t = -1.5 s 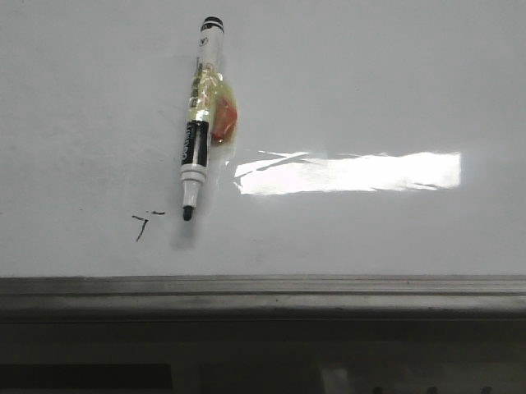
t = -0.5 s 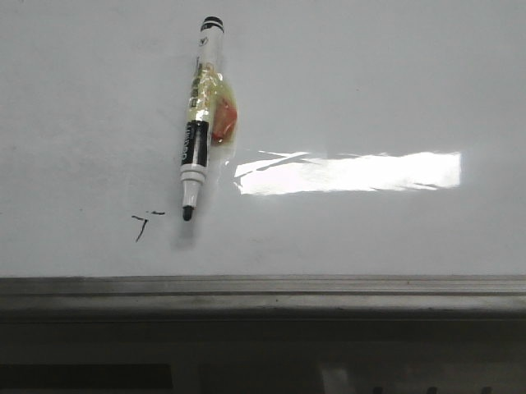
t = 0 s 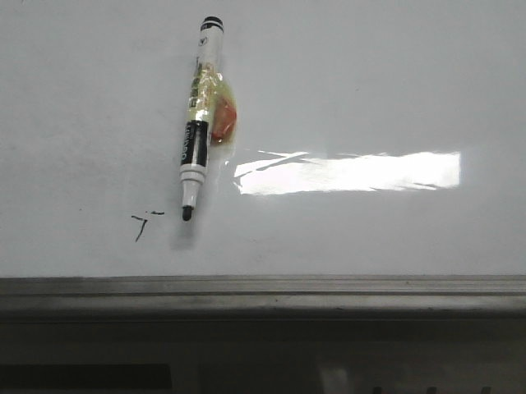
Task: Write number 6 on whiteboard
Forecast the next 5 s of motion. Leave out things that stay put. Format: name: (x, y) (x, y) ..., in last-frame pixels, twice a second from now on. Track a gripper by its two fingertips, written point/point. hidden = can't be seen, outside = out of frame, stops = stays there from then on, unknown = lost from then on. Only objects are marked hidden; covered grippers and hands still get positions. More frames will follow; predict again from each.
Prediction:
black and white marker with taped red magnet: (201, 117) (201, 117) (201, 117) (201, 117) (199, 119) (191, 106) (200, 17) (229, 3) (237, 0) (238, 0) (260, 0)
left black gripper: outside outside (52, 85)/(0, 119) (184, 103)/(120, 138) (224, 126)/(168, 151) (210, 156)/(176, 160) (215, 74)/(177, 78) (257, 36)/(212, 43) (271, 21)/(219, 26) (270, 35)/(215, 40) (270, 37)/(215, 41)

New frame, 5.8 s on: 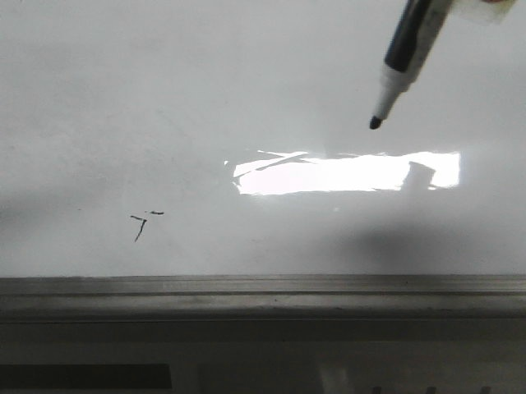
black and white marker with taped red magnet: (431, 3) (359, 1) (330, 0) (314, 0) (307, 0) (292, 0) (318, 1) (342, 1) (343, 5) (339, 19) (335, 32)

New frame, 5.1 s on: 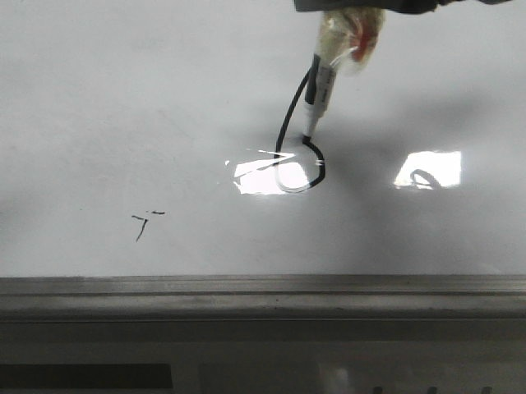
black and white marker with taped red magnet: (334, 34) (307, 25) (279, 4) hidden (255, 0) (257, 0) (259, 0) (243, 40) (210, 119) (118, 131) (147, 82)
left black gripper: outside outside outside outside (222, 43)/(193, 45) (247, 26)/(210, 27) (277, 4)/(230, 5) (260, 107)/(213, 108) (224, 225)/(181, 223) (143, 173)/(105, 178) (164, 114)/(133, 120)
right black gripper: (298, 3)/(337, 4) (275, 0)/(316, 0) outside outside outside outside outside outside outside outside outside

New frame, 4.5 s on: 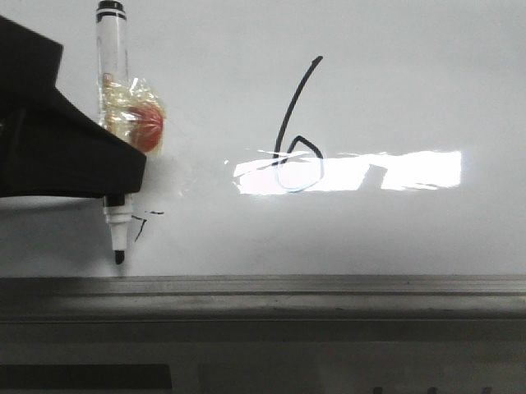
black and white marker with taped red magnet: (118, 131) (147, 82) (181, 82) (199, 82) (201, 87) stops
left black gripper: (143, 173)/(105, 178) (164, 114)/(133, 120) (198, 118)/(167, 123) (228, 115)/(184, 124) (230, 91)/(162, 109) outside outside outside outside outside outside

